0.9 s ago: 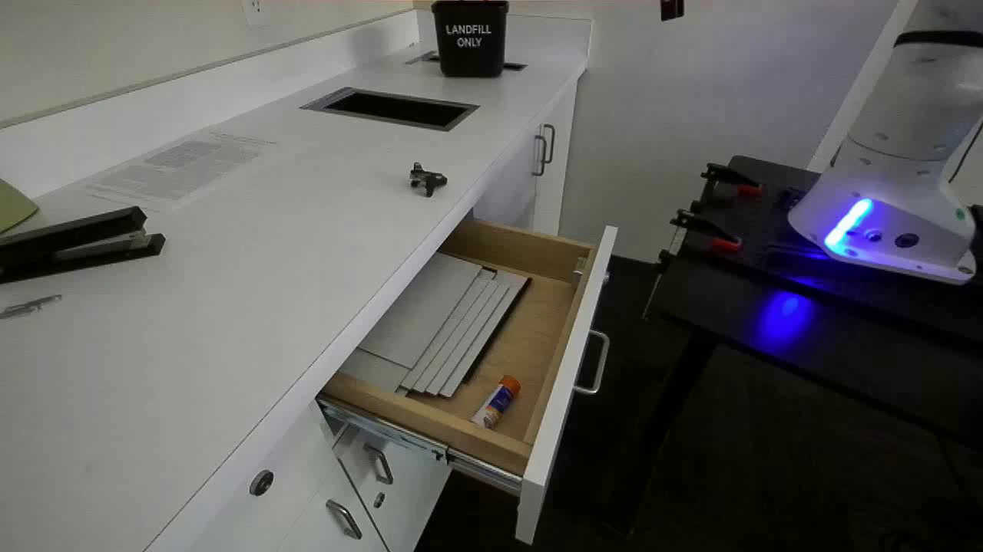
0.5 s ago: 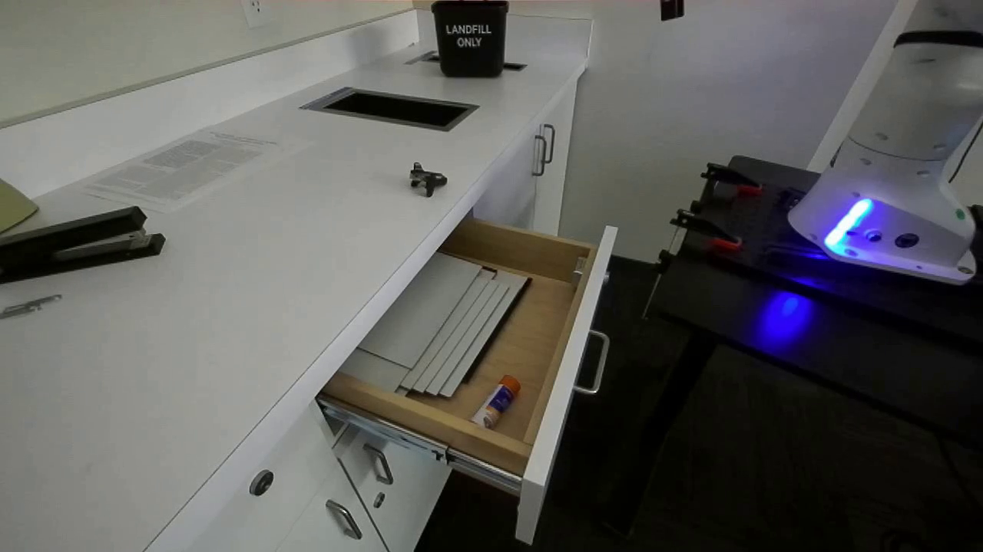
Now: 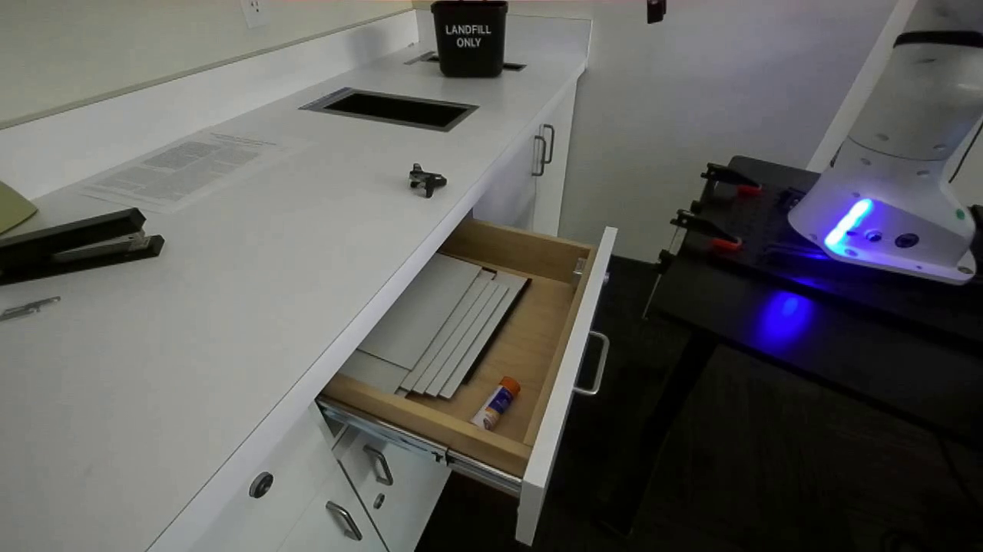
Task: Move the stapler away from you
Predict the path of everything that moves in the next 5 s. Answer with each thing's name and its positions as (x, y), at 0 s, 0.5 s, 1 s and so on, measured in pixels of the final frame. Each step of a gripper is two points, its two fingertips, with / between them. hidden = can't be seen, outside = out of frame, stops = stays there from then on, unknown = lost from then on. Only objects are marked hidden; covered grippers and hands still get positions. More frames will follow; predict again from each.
small black staple remover: (427, 179) (427, 179) (427, 179) (427, 179) (427, 179) (427, 179) (427, 179) (427, 179) (426, 179) (407, 177) (368, 173)
gripper: (656, 16)/(653, 23) (577, 35)/(593, 56) (558, 40)/(580, 67) (496, 64)/(515, 86) (445, 122)/(468, 140) (431, 147)/(455, 165) (428, 161)/(455, 180) (421, 165)/(449, 184) (415, 174)/(440, 191) (415, 179)/(425, 186) (395, 175)/(404, 182)

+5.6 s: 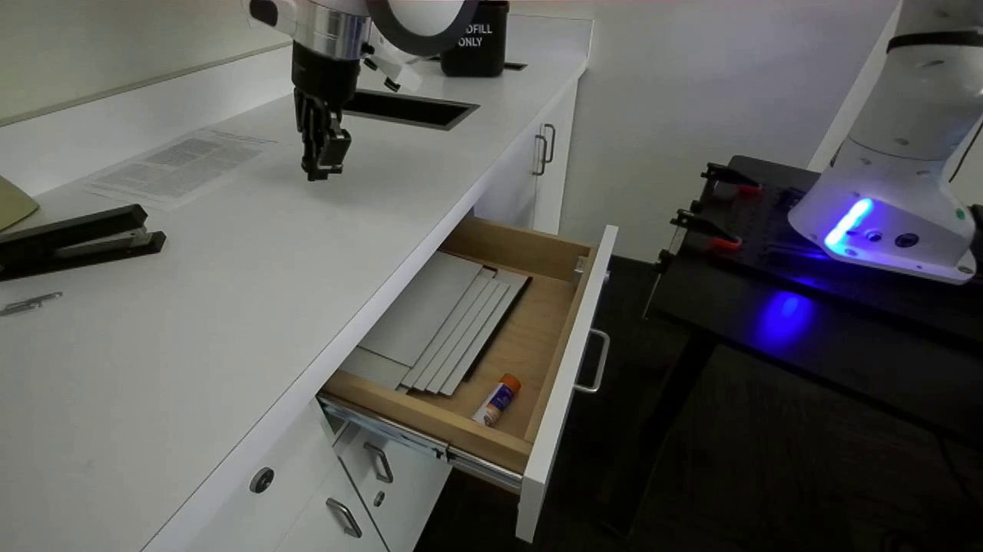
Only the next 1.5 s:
small black staple remover: (321, 167) (307, 177) (298, 181) (298, 181)
gripper: (311, 168)/(318, 179) (297, 166)/(307, 182) (284, 144)/(302, 177) (281, 115)/(297, 150)

